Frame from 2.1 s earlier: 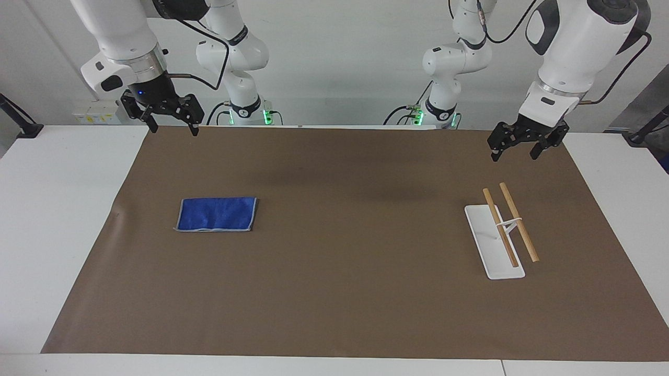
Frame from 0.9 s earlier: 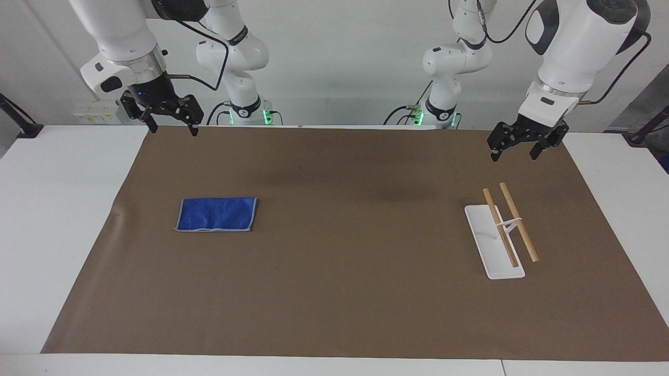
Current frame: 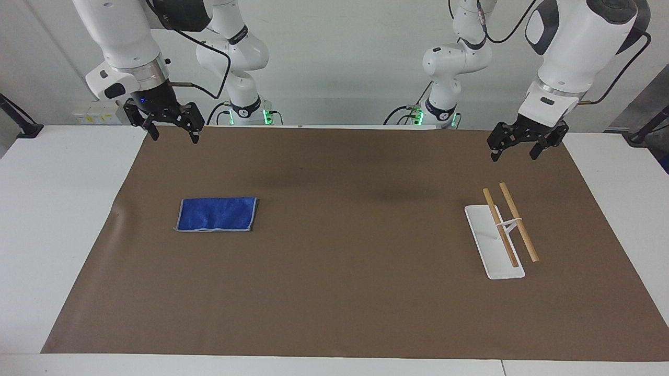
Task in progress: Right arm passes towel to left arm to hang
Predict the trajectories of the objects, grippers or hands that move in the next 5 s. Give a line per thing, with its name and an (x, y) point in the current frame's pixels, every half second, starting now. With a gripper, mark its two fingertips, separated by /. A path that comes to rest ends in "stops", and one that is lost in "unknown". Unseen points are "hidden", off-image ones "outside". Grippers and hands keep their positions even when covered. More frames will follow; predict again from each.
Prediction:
blue towel: (216, 214) (216, 214) (216, 214) (216, 214) (216, 214) (216, 214) (217, 215) (221, 217) (232, 219) (258, 205) (298, 190)
robot's right gripper: (157, 138)/(195, 141) (166, 155)/(201, 157) (174, 185)/(206, 186) (181, 199)/(211, 200) (183, 215)/(212, 214) (193, 218)/(221, 217) (198, 220)/(221, 219) (207, 222)/(213, 221) (219, 219)/(223, 219) (248, 201)/(252, 200) (292, 186)/(296, 185)

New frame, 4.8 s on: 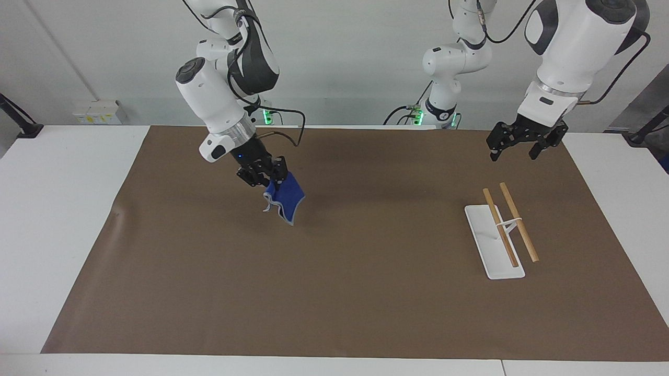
blue towel: (284, 195) (319, 181) (336, 171) (345, 166) (353, 163) stops
robot's left gripper: (496, 158)/(531, 156) (480, 159)/(514, 153) (461, 166)/(489, 159) (442, 175)/(458, 167) (409, 188)/(417, 177) (401, 196)/(398, 179) (379, 186)/(375, 168) (376, 182)/(369, 163) (376, 180)/(368, 161) (372, 179)/(367, 166) (372, 175)/(368, 163)
robot's right gripper: (275, 191)/(279, 190) (311, 178)/(315, 177) (330, 168)/(333, 166) (338, 164)/(341, 161) (349, 159)/(352, 157) stops

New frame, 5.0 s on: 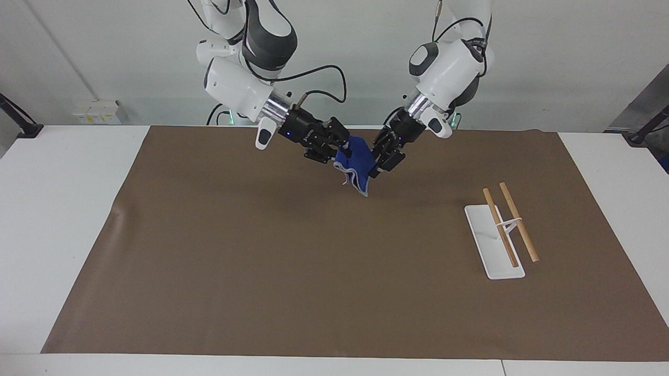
blue towel: (355, 162) (355, 162) (355, 163) (359, 163) (375, 182) (413, 195) (473, 211) (504, 213) (518, 215) (525, 215) (527, 214)
robot's left gripper: (372, 175)/(368, 163) (366, 171)/(366, 165) (368, 170)/(369, 169) (374, 172)/(374, 172) (376, 173)/(376, 173) (425, 192)/(425, 192) (495, 205)/(494, 205) (532, 206)/(531, 206) (556, 205)/(556, 204) (565, 204)/(564, 204) (567, 206)/(566, 206)
robot's right gripper: (350, 159)/(353, 156) (350, 159)/(353, 156) (350, 159)/(353, 156) (349, 160)/(353, 156) (329, 167)/(349, 151) (291, 175)/(318, 158) (247, 181)/(278, 169) (222, 185)/(256, 174) (200, 182)/(236, 175) (191, 172)/(229, 170) (188, 167)/(226, 165)

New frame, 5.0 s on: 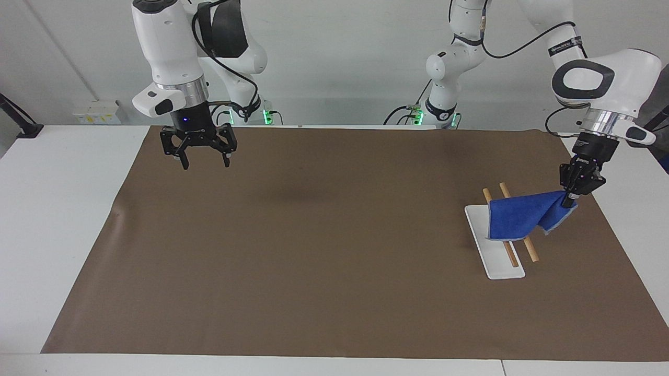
blue towel: (528, 214) (521, 215) (512, 215) (505, 216) (501, 216) stops
robot's left gripper: (567, 206)/(567, 205) (560, 207)/(559, 207) (546, 206)/(545, 205) (530, 200)/(530, 200) (518, 199)/(518, 199) (520, 197)/(520, 197) (517, 198)/(517, 198) (518, 201)/(518, 201) (520, 204)/(524, 198) (536, 201)/(544, 196) (555, 181)/(568, 176)
robot's right gripper: (188, 167)/(226, 165) (179, 165)/(218, 163) (166, 158)/(204, 158) (166, 156)/(203, 156) (166, 146)/(202, 149) (164, 147)/(200, 151) (155, 141)/(190, 144) stops

